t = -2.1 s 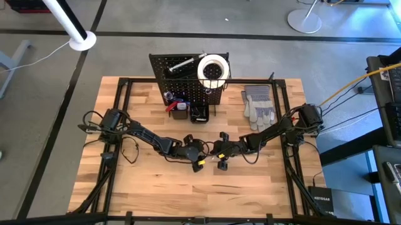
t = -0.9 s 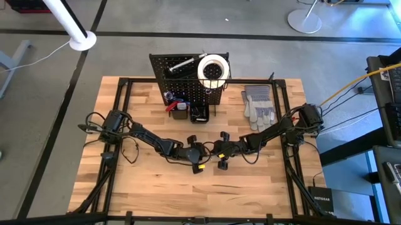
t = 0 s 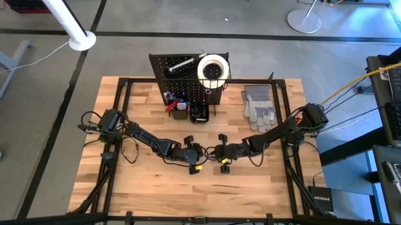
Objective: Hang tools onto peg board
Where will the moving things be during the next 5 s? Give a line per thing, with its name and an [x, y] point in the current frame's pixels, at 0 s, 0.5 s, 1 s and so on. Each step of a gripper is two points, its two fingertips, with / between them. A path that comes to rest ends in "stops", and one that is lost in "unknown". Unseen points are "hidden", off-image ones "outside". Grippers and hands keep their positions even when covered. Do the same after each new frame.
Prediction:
small metal tool: [209, 157] [207, 160] [207, 160] [207, 160] [207, 160] [208, 160] [208, 159] [208, 159] [207, 159] [204, 137] [201, 118]
robot's left gripper: [203, 155]/[203, 155] [203, 155]/[203, 155] [202, 156]/[202, 159] [199, 155]/[200, 158] [200, 155]/[200, 155] [201, 157]/[201, 157] [202, 157]/[202, 157] [202, 158]/[202, 158] [202, 158]/[202, 159] [188, 154]/[189, 158] [184, 165]/[184, 169]
robot's right gripper: [210, 157]/[210, 154] [210, 167]/[207, 157] [208, 164]/[207, 154] [209, 164]/[207, 154] [210, 167]/[207, 158] [208, 166]/[205, 157] [208, 167]/[206, 160] [206, 160]/[206, 156] [207, 158]/[206, 158] [208, 150]/[208, 150] [205, 118]/[205, 117]

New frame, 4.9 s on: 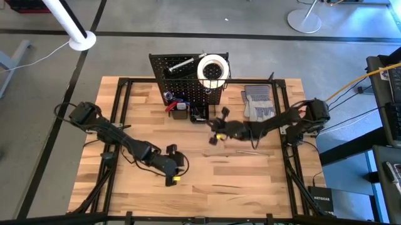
small metal tool: [202, 120] [198, 113] stops
slim silver tool: [249, 153] [249, 153] [249, 153] [249, 153] hidden hidden hidden hidden hidden hidden [228, 154]
robot's right gripper: [204, 122]/[204, 122] [202, 114]/[204, 111] [216, 136]/[217, 128] [247, 157]/[248, 149] [250, 157]/[250, 153] [246, 154]/[246, 154] [237, 154]/[237, 154] [249, 161]/[249, 157] [247, 160]/[247, 157] [245, 158]/[245, 158] [232, 156]/[232, 156]

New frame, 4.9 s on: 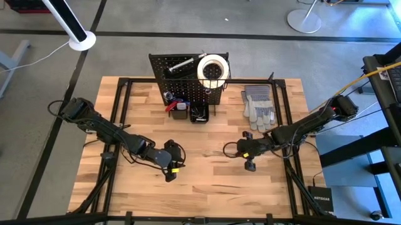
slim silver tool: [237, 155] [210, 153] [197, 151] [193, 152] [193, 155] [194, 157] [193, 159] [193, 160] [194, 158] [193, 153] [189, 148]
robot's left gripper: [185, 162]/[185, 165] [179, 158]/[179, 162] [168, 145]/[168, 147] [176, 139]/[177, 141] [179, 143]/[179, 146] [179, 142]/[179, 145] [179, 142]/[179, 145] [179, 142]/[179, 145] [177, 152]/[177, 155] [175, 156]/[175, 160] [183, 147]/[183, 154]
robot's right gripper: [237, 156]/[237, 156] [216, 154]/[216, 154] [206, 153]/[206, 153] [202, 150]/[202, 150] [205, 165]/[204, 162] [207, 169]/[207, 163] [206, 165]/[206, 162] [206, 163]/[207, 162] [208, 163]/[208, 163] [207, 157]/[207, 157] [203, 154]/[203, 154]

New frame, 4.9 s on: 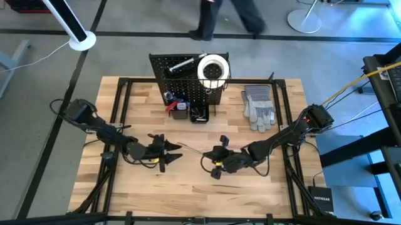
slim silver tool: [190, 148] [186, 149] [185, 147] [185, 143] [168, 112] [170, 98] [174, 100] [172, 100] stops
robot's left gripper: [181, 148]/[182, 155] [189, 148]/[189, 156] [190, 148]/[190, 153] [189, 147]/[189, 147] [168, 111]/[168, 112] [167, 88]/[167, 88] [175, 92]/[176, 92] [176, 92]/[177, 94] [168, 93]/[172, 98] [152, 121]/[155, 125] [134, 155]/[138, 158]
robot's right gripper: [204, 154]/[204, 154] [198, 155]/[198, 155] [198, 155]/[198, 155] [198, 154]/[199, 152] [208, 145]/[209, 139] [208, 138]/[209, 133] [209, 141]/[210, 136] [208, 143]/[210, 138] [209, 143]/[211, 138] [212, 146]/[213, 141] [217, 150]/[218, 145]

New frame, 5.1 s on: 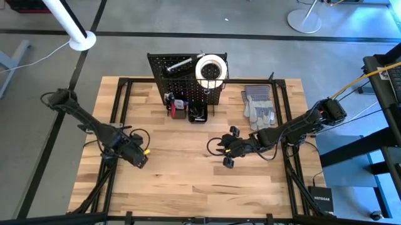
coiled black cable: [130, 150] [130, 150] [138, 150] [155, 146] [172, 143] [189, 139] [188, 138] [187, 137] [182, 103] [190, 53] [185, 59]
robot's left gripper: [135, 156]/[139, 159] [138, 156]/[141, 158] [149, 163]/[150, 163] [175, 169]/[175, 169] [187, 162]/[187, 162] [191, 155]/[191, 155] [191, 153]/[190, 156] [169, 142]/[169, 149] [159, 136]/[160, 144] stops
robot's right gripper: [217, 150]/[218, 145] [217, 152]/[218, 147] [219, 157]/[219, 153] [213, 152]/[215, 146] [197, 160]/[196, 149] [188, 160]/[187, 151] [186, 153]/[186, 153] [181, 150]/[181, 150] [173, 120]/[173, 120] [177, 66]/[177, 66] [173, 73]/[173, 72]

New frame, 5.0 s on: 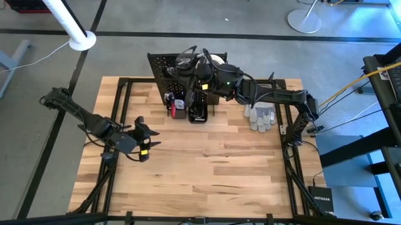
coiled black cable: [185, 59] [181, 66] stops
robot's left gripper: [160, 134]/[161, 141] [160, 135]/[161, 142] [160, 135]/[161, 142] [160, 135]/[161, 142] [159, 140]/[159, 145] [155, 142]/[155, 142] [149, 132]/[149, 132] [152, 129]/[152, 129] [153, 137]/[153, 137] [154, 133]/[154, 133] [155, 130]/[155, 130]
robot's right gripper: [173, 73]/[173, 72] [173, 74]/[177, 69] [174, 83]/[178, 75] [181, 81]/[186, 73] [207, 99]/[208, 93] [229, 128]/[229, 127] [243, 134]/[243, 134] [243, 141]/[242, 139] [245, 144]/[245, 143] [247, 145]/[246, 144] [248, 137]/[248, 136]

